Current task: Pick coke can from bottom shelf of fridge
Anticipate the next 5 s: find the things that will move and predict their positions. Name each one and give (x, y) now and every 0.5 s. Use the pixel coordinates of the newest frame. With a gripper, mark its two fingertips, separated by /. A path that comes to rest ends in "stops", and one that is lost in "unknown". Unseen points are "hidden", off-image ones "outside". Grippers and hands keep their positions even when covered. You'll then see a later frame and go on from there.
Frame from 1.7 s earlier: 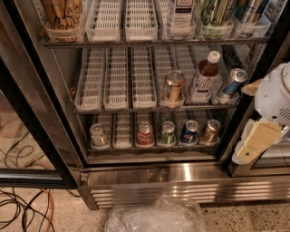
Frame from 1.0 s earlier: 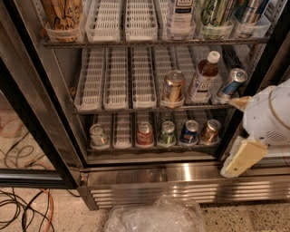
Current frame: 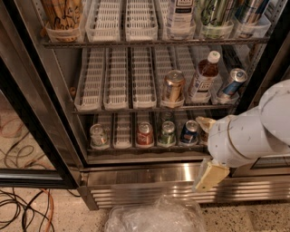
robot gripper with yellow fingers: (194, 190)/(197, 119) (177, 191)/(191, 125) (159, 192)/(185, 130) (153, 186)/(184, 128) (146, 180)/(183, 126) (135, 179)/(178, 134) (121, 183)/(170, 146) (116, 184)/(166, 152) (115, 185)/(166, 161) (119, 186)/(169, 163) (123, 187)/(172, 165)

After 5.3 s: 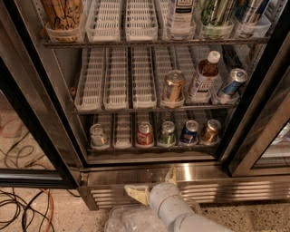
robot gripper with yellow fingers: (126, 187)/(174, 166) (130, 183)/(176, 162) (129, 177)/(174, 158) (126, 171)/(169, 153) (123, 166)/(167, 150) (126, 164)/(163, 150) (134, 157)/(153, 150) (137, 156)/(150, 151) (135, 156)/(151, 150) (133, 154)/(153, 146) (134, 149)/(154, 141)

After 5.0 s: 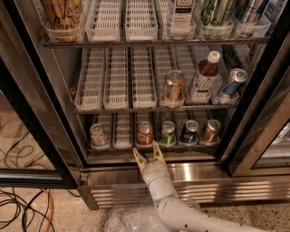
robot gripper with yellow fingers: (134, 149)/(154, 141) (135, 145)/(154, 137) (133, 143)/(155, 135) (132, 143)/(155, 134) (133, 140)/(154, 133) (134, 137)/(154, 131) (134, 135)/(156, 130) stops

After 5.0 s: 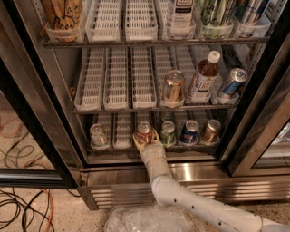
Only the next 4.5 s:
red coke can: (144, 133) (144, 131) (144, 127) (145, 129) (145, 136) (148, 143) (154, 145) (155, 152) (153, 159) (152, 166)
robot gripper with yellow fingers: (134, 134)/(154, 130) (134, 131)/(154, 126) (134, 127)/(154, 121) (134, 129)/(155, 123) (135, 138)/(155, 130) (135, 148)/(157, 137) (140, 152)/(164, 140) (143, 160)/(165, 146) (142, 169)/(162, 152) (140, 179)/(160, 158)

